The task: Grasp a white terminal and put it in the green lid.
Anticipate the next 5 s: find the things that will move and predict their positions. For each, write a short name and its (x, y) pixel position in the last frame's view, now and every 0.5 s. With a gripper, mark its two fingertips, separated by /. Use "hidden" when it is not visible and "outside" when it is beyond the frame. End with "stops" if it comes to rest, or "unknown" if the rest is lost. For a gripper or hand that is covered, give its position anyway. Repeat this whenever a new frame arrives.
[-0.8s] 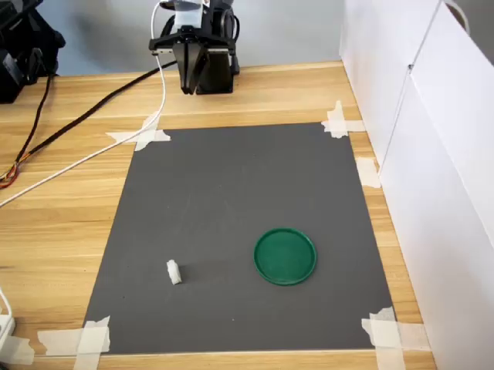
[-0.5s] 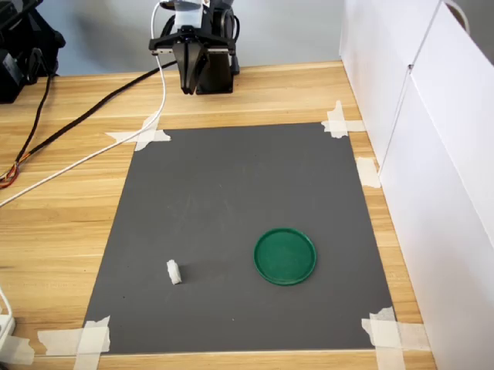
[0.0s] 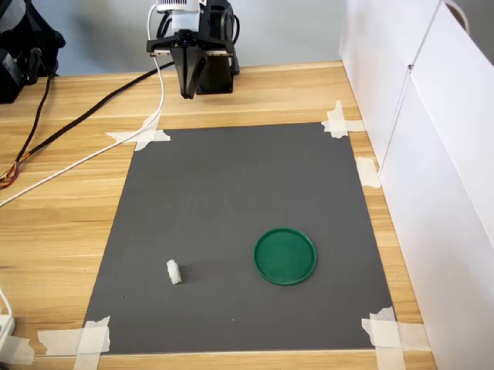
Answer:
gripper: (189, 97)/(189, 97) (163, 107)/(163, 107) (136, 148)/(136, 148) (123, 173)/(123, 173) (144, 187)/(106, 202) (177, 197)/(127, 221) (198, 224)/(151, 250) (207, 241)/(164, 267) (208, 246)/(166, 272) (182, 241)/(129, 268) (165, 247)/(116, 272)

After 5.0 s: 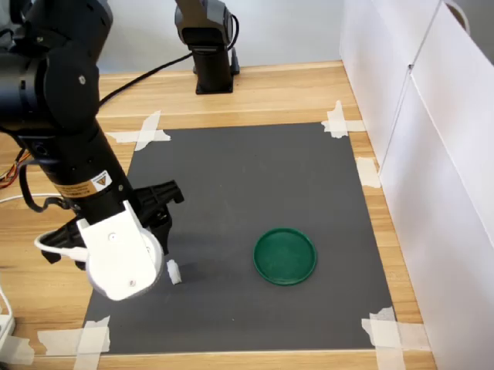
white terminal: (174, 271) hidden hidden hidden hidden hidden hidden hidden (235, 239) (291, 236) (286, 247)
gripper: (165, 247)/(116, 272) (172, 258)/(128, 283) (173, 259)/(129, 284) (193, 246)/(146, 273) (178, 251)/(133, 274) (186, 262)/(146, 285) (194, 268)/(167, 283) (180, 271)/(172, 275) (241, 228)/(234, 233) (290, 233)/(285, 238) (287, 245)/(281, 251)

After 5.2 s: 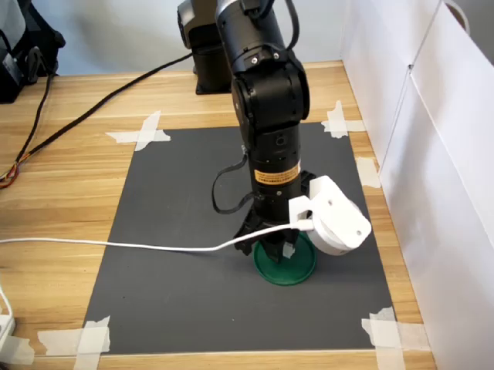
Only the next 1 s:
gripper: (290, 241)/(274, 258) (324, 181)/(289, 203) outside

